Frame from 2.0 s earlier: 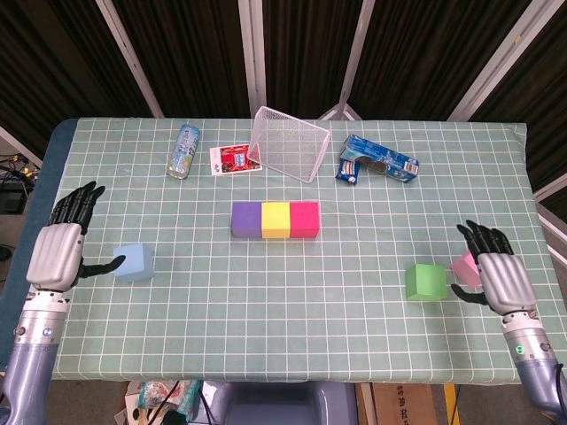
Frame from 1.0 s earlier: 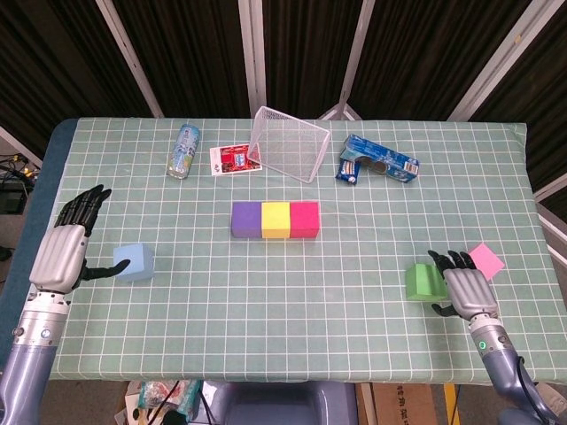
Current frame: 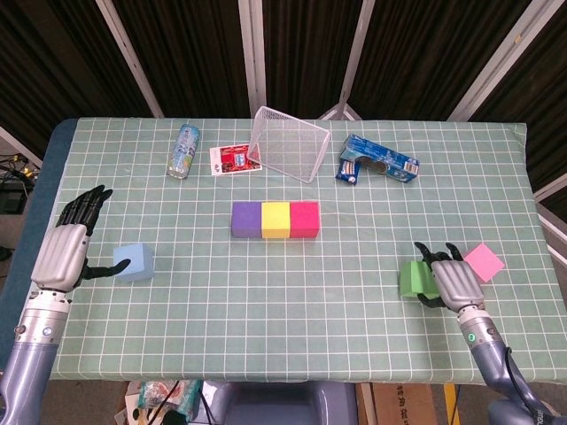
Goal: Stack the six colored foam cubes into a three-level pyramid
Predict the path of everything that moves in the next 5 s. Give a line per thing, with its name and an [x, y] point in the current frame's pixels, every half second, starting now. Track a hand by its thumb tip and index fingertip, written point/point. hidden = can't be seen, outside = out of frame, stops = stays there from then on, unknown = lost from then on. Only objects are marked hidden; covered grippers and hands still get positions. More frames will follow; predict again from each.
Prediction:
green foam cube: [420, 279] [391, 243] [337, 221] [303, 211] [292, 206] stops
right robot hand: [418, 295]/[415, 243] [392, 261]/[384, 205] [340, 238]/[323, 182] [301, 225]/[291, 171] [287, 219]/[283, 166] [287, 220]/[285, 168] stops

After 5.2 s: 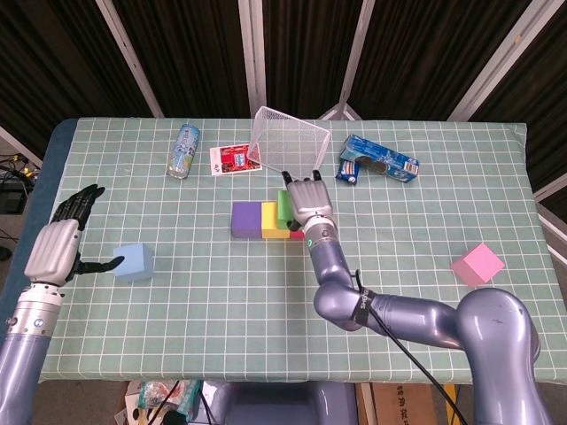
left robot hand: [124, 258]/[105, 188] [123, 257]/[104, 188] [122, 257]/[103, 188] [122, 257]/[102, 187] [120, 256]/[100, 186] [124, 261]/[106, 192] [125, 270]/[109, 204] [123, 277]/[109, 215] [126, 277]/[116, 220] [130, 279]/[121, 223] [133, 274]/[126, 224]
right robot hand: [288, 222]/[283, 172] [285, 220]/[282, 170] [286, 222]/[281, 172] [286, 226]/[279, 177] [291, 232]/[282, 181] [375, 241]/[379, 186] [442, 257]/[458, 203] [452, 265]/[469, 211] [450, 265]/[468, 211] [447, 266]/[465, 213] [445, 268]/[462, 215]

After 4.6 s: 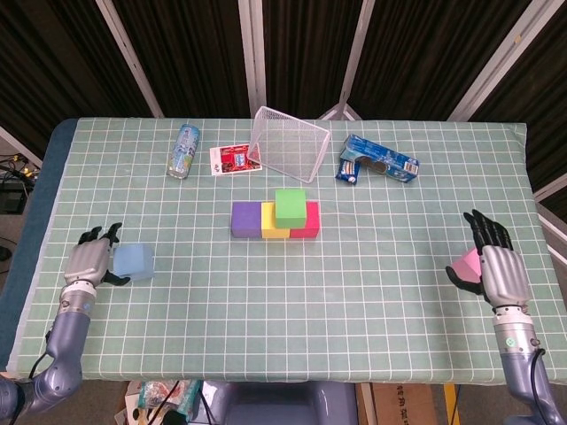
light blue foam cube: [134, 262] [135, 259] [148, 245] [181, 212] [219, 204] [237, 207] [246, 206] [253, 207] [255, 208] [257, 208] [260, 209]
left robot hand: [130, 279]/[121, 223] [134, 272]/[127, 222] [147, 259]/[141, 205] [179, 228]/[178, 169] [219, 217]/[221, 161] [234, 219]/[238, 166] [244, 218]/[248, 165] [251, 218]/[255, 165] [254, 220]/[258, 167] [256, 220]/[261, 167] [259, 220]/[263, 167]

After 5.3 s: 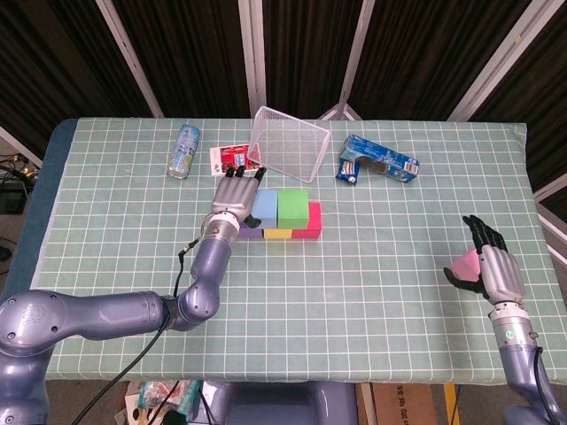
left robot hand: [260, 220]/[265, 167] [262, 221]/[267, 168] [263, 221]/[267, 168] [263, 223]/[268, 169] [259, 226]/[265, 171] [250, 230]/[254, 171] [221, 237]/[223, 174] [168, 258]/[158, 191] [138, 276]/[124, 211] [133, 273]/[122, 214] [155, 257]/[150, 205]
right robot hand: [444, 268]/[462, 217] [444, 269]/[462, 218] [443, 269]/[462, 218] [442, 269]/[461, 218] [443, 269]/[462, 218] [443, 270]/[462, 219] [443, 273]/[460, 223] [438, 281]/[451, 229] stops

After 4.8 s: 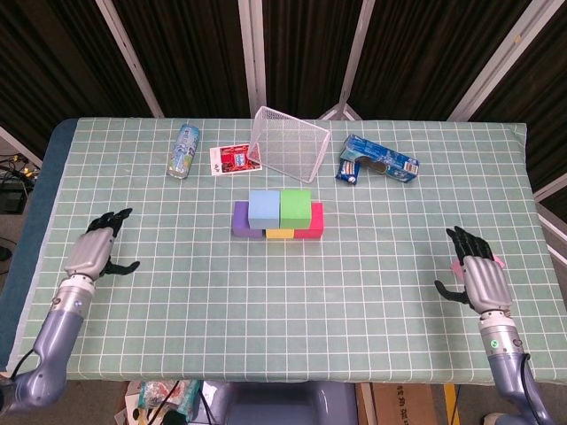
left robot hand: [139, 262]/[132, 209] [178, 249]/[176, 199] [199, 255]/[200, 207] [215, 260]/[217, 212] [224, 262]/[227, 215] [230, 263]/[233, 216] [233, 264]/[236, 217] [232, 265]/[237, 217] [223, 262]/[227, 213] [207, 263]/[211, 206] [165, 259]/[155, 191]
right robot hand: [435, 281]/[447, 229] [436, 281]/[447, 228] [437, 279]/[449, 227] [438, 278]/[451, 226] [439, 278]/[452, 226] [438, 278]/[451, 226] [438, 278]/[450, 227] [438, 279]/[450, 227] [437, 280]/[449, 228] [437, 280]/[449, 228] [447, 276]/[464, 225]

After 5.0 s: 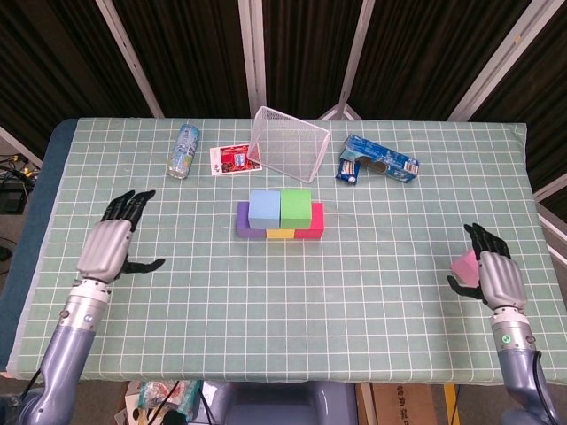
pink foam cube: [478, 265] [478, 265] [478, 265] [477, 265] [466, 260] [452, 248] [415, 208] [348, 192] [311, 199] [290, 198] [280, 194]
left robot hand: [165, 259]/[155, 191] [134, 261]/[115, 189] [136, 263]/[119, 189] [137, 262]/[121, 189] [138, 263]/[122, 190] [139, 263]/[123, 190] [136, 261]/[119, 188] [133, 259]/[115, 186] [134, 260]/[117, 188] [133, 259]/[115, 187] [130, 257]/[112, 185]
right robot hand: [447, 276]/[464, 225] [451, 282]/[470, 231] [462, 276]/[482, 229] [468, 276]/[488, 231] [460, 272]/[480, 225] [448, 261]/[466, 210] [414, 227]/[416, 163] [352, 210]/[330, 147] [316, 215]/[289, 159] [295, 213]/[270, 157] [284, 208]/[262, 152]

